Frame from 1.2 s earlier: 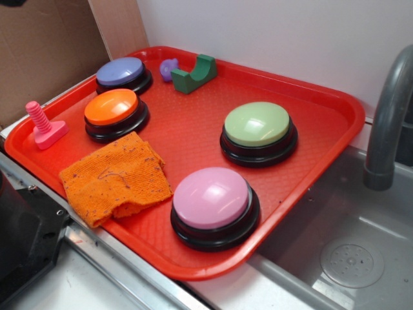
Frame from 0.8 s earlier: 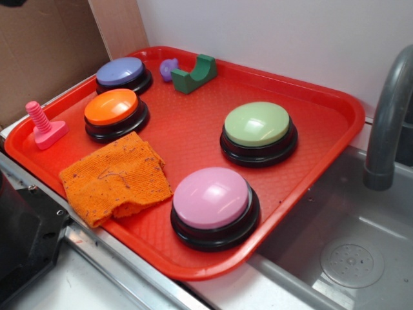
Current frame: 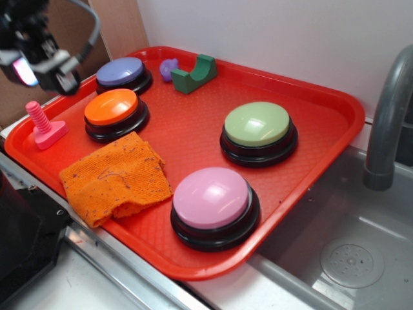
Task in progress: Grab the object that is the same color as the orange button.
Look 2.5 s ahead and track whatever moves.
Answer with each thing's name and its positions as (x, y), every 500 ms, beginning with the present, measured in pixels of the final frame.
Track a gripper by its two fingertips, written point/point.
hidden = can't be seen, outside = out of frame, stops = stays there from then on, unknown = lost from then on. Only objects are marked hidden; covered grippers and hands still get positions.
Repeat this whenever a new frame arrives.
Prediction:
orange cloth: (115, 179) (115, 179) (117, 181) (118, 181) (116, 159) (114, 138)
robot's right gripper: (40, 89)/(73, 95) (72, 140)/(104, 150) (93, 166)/(123, 178) (103, 173)/(122, 180) (102, 170)/(114, 173) (102, 97)/(114, 97)

